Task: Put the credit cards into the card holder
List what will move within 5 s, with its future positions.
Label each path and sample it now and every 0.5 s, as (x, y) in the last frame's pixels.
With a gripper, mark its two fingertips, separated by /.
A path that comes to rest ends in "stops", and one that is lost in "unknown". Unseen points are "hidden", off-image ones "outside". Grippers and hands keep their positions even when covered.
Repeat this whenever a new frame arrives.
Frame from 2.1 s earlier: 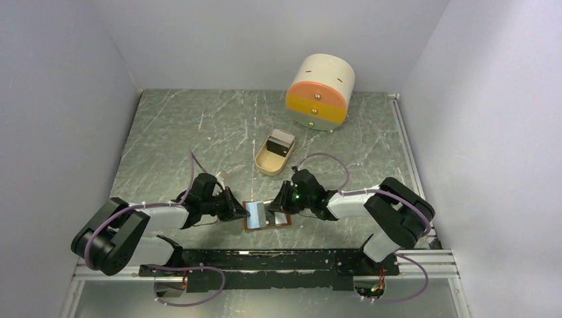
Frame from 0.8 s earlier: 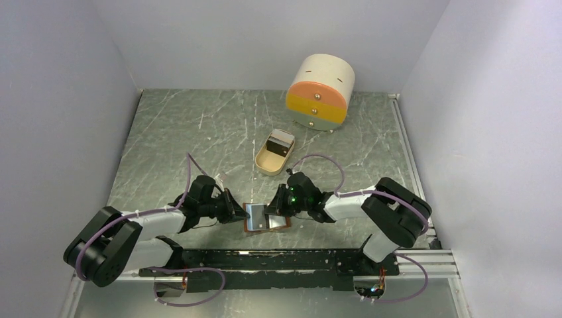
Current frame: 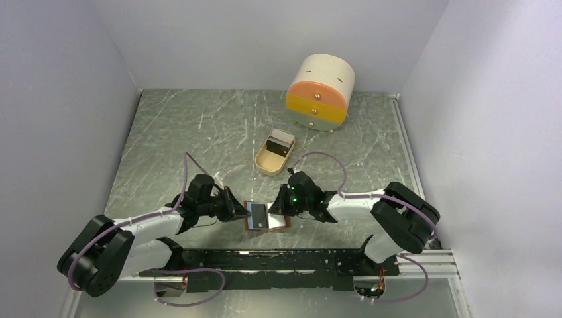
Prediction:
robot's right gripper: (269, 211)/(270, 211) (267, 212)/(268, 212) (267, 212)/(267, 212) (267, 212)/(267, 212) (267, 212)/(267, 212) (267, 212)/(268, 212) (267, 212)/(268, 212) (266, 212)/(267, 212) (264, 211)/(266, 211) (263, 211)/(267, 211) (260, 202)/(272, 202)

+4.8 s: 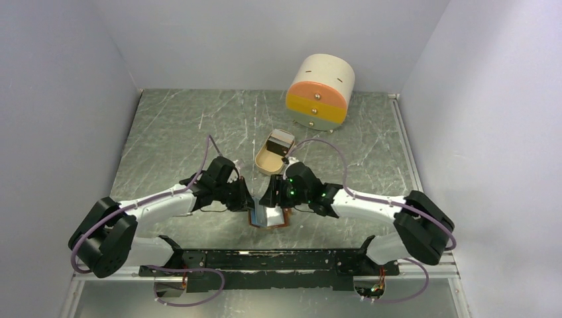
dark credit card: (262, 214) (262, 214) (272, 215) stops
robot's right gripper: (260, 202)/(271, 202) (255, 207)/(268, 206) (256, 214)/(268, 213) (265, 213)/(279, 211) (266, 209)/(280, 207) (263, 210)/(277, 207) (255, 219)/(264, 216) (248, 219)/(256, 216) (249, 220)/(258, 216) (263, 182)/(276, 178) (273, 149)/(289, 140)

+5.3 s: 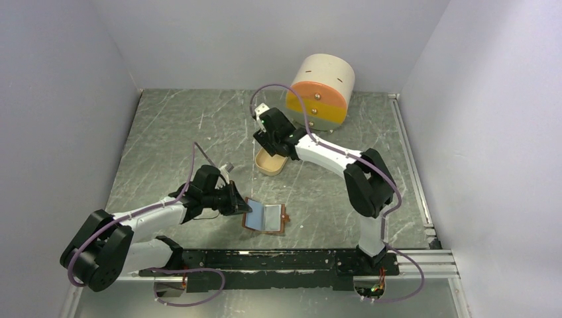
robot's right gripper: (273, 145)/(288, 133) (280, 150)/(293, 135) (281, 147)/(290, 137) (280, 145)/(288, 136) (281, 143)/(286, 137) (281, 142)/(285, 138) (280, 143)/(281, 142) (274, 146)/(274, 146) (285, 175)/(285, 175) (279, 199)/(279, 199) (276, 205)/(277, 205)

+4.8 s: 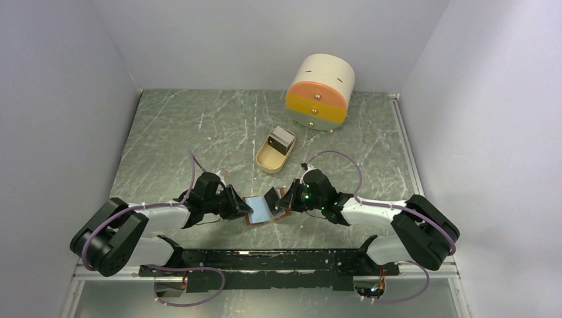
black credit card: (274, 201) (273, 203) (272, 205) (268, 206) (266, 207) stops
robot's right gripper: (277, 204)/(277, 204) (275, 207)/(276, 208) (276, 207)/(277, 207) (273, 210)/(273, 211) (269, 213)/(272, 214) (272, 209)/(280, 210) (267, 212)/(273, 212) (263, 206)/(274, 206) (257, 207)/(265, 207) (262, 203)/(274, 204) (257, 204)/(268, 205)

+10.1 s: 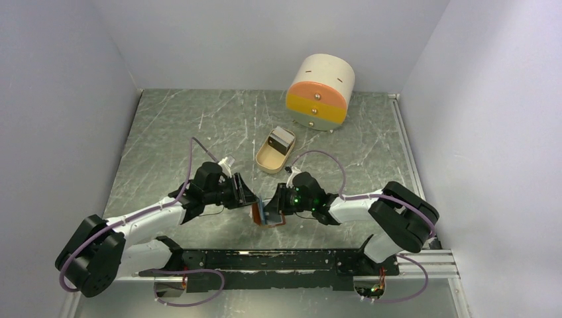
black credit card: (272, 213) (263, 212) (261, 212) (261, 213) (259, 213) (258, 213) (261, 213) (265, 213) (271, 215) (278, 216) hidden
robot's right gripper: (264, 209)/(268, 209) (260, 210)/(264, 210) (260, 211)/(264, 211) (264, 209)/(268, 209) (263, 210)/(267, 210) (262, 210)/(266, 210) (263, 209)/(268, 209) (268, 208)/(272, 208) (268, 208)/(273, 208) (273, 203)/(277, 203) (274, 202)/(280, 201)

